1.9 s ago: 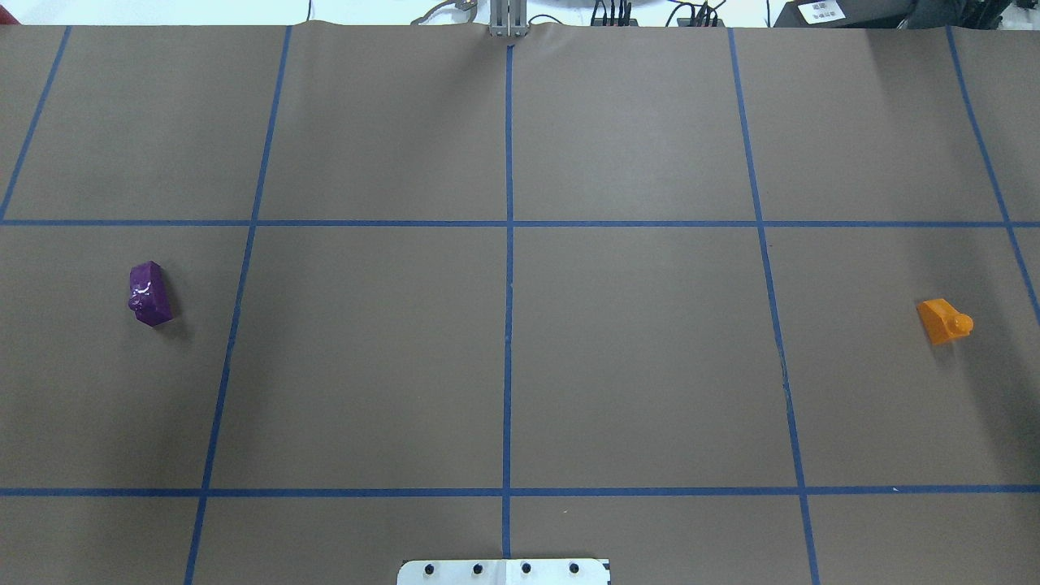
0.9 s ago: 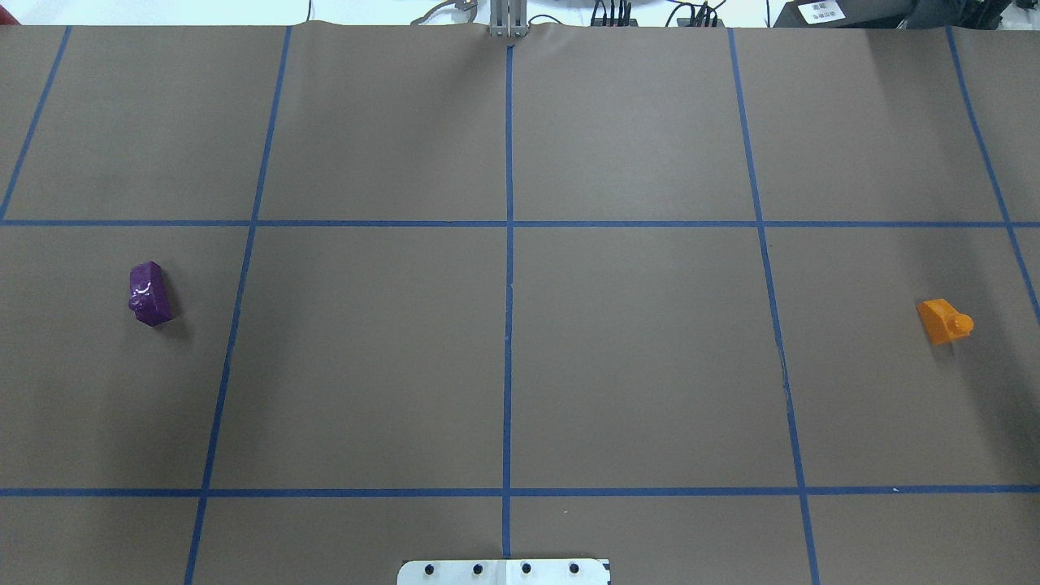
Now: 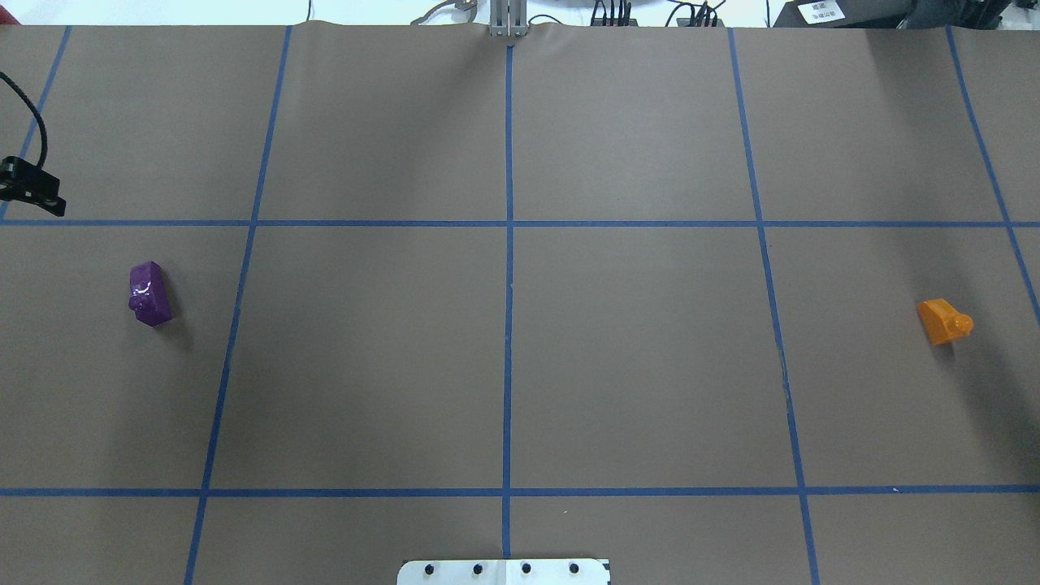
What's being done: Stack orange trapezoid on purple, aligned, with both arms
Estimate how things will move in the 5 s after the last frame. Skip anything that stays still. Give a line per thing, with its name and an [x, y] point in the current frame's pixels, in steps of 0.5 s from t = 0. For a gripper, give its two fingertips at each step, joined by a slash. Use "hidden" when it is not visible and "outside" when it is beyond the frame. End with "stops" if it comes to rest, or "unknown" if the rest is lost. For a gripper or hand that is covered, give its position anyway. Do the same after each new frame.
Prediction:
purple trapezoid block: [151, 294] [151, 294] [151, 294] [151, 294] [151, 294] [151, 294] [172, 283] [265, 244] [428, 226] [482, 226] [508, 247]
robot's left gripper: [5, 219]/[76, 215] [91, 270]/[157, 257] [104, 279]/[167, 266] [116, 290]/[178, 279] [120, 296]/[177, 285] [135, 297]/[166, 291] [156, 282]/[180, 278] [255, 239]/[279, 239] [417, 220]/[439, 228] [480, 210]/[498, 223] [500, 240]/[517, 253]

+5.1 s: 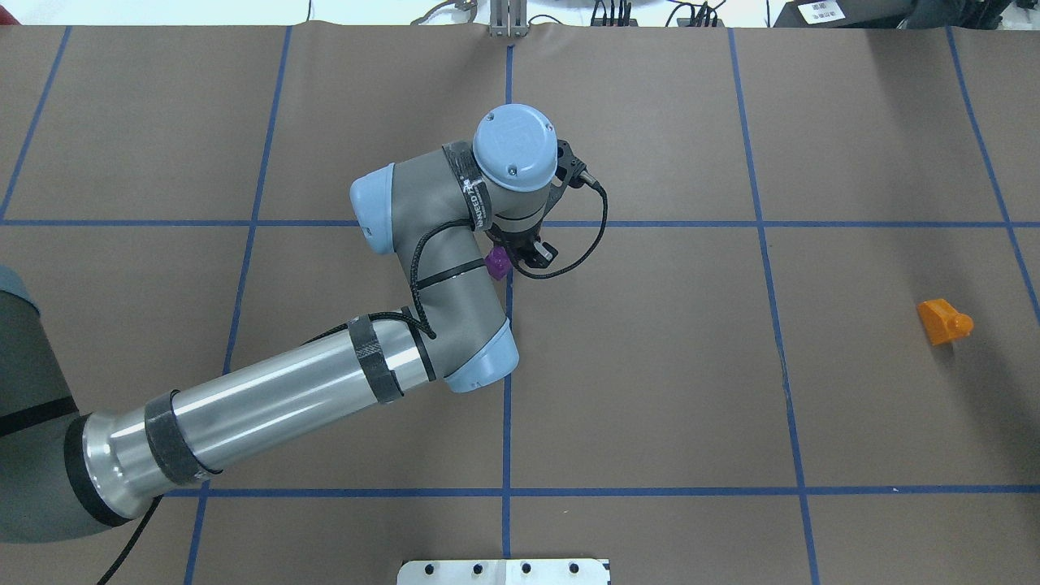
purple trapezoid block: [510, 250] [510, 259] [510, 269] stops
robot's left gripper: [501, 243]/[518, 256] [503, 263]/[519, 276] [500, 258]/[523, 277] [493, 227]/[540, 259] [455, 145]/[510, 169] [399, 102]/[458, 123] [348, 96]/[408, 118] [341, 98]/[400, 121] stops
robot's right gripper: outside outside outside outside outside [1009, 264]/outside [950, 307]/[1010, 305] [936, 319]/[992, 315] [919, 319]/[973, 315] [919, 324]/[971, 319] [926, 329]/[964, 326]

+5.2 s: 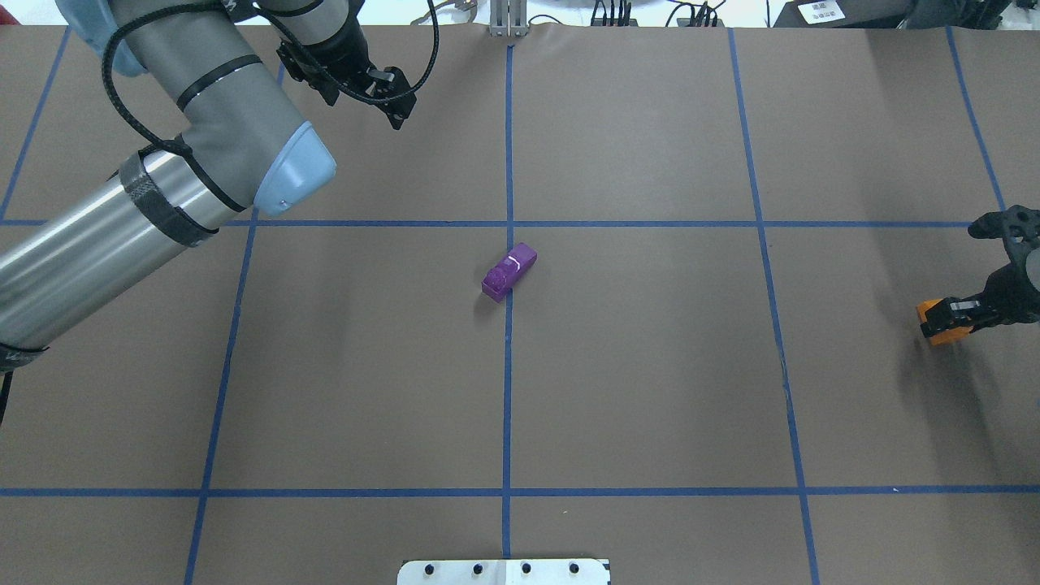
orange trapezoid block: [944, 322] [943, 314] [939, 281] [845, 198] [691, 155] [556, 176] [512, 215] [501, 243] [501, 254] [503, 261] [505, 266]
robot's left gripper: [339, 101]/[398, 124] [339, 102]/[399, 124] [323, 93]/[384, 114] [256, 81]/[316, 106] [155, 70]/[214, 100] [88, 82]/[148, 111] [82, 91]/[141, 119] stops
robot's right gripper: [927, 331]/[963, 328] [931, 330]/[953, 329] [924, 284]/[945, 284] [837, 187]/[861, 189] [673, 155]/[698, 162] [530, 184]/[550, 196] [495, 229]/[513, 241] [490, 245]/[507, 259] [490, 255]/[506, 270] [492, 263]/[508, 278] [494, 267]/[510, 282]

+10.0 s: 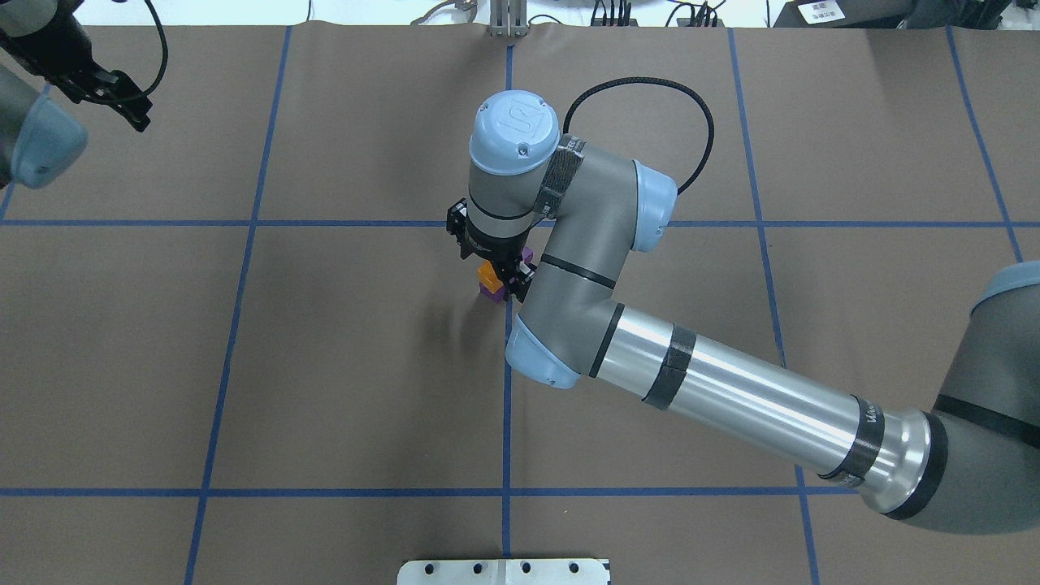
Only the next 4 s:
robot's left gripper: [84, 99]/[143, 126] [84, 97]/[143, 124] [26, 89]/[89, 114] outside outside outside outside stops
robot's right gripper: [471, 259]/[508, 295] [496, 212]/[545, 256] [695, 154]/[765, 175] [960, 151]/[1029, 149] outside outside outside stops

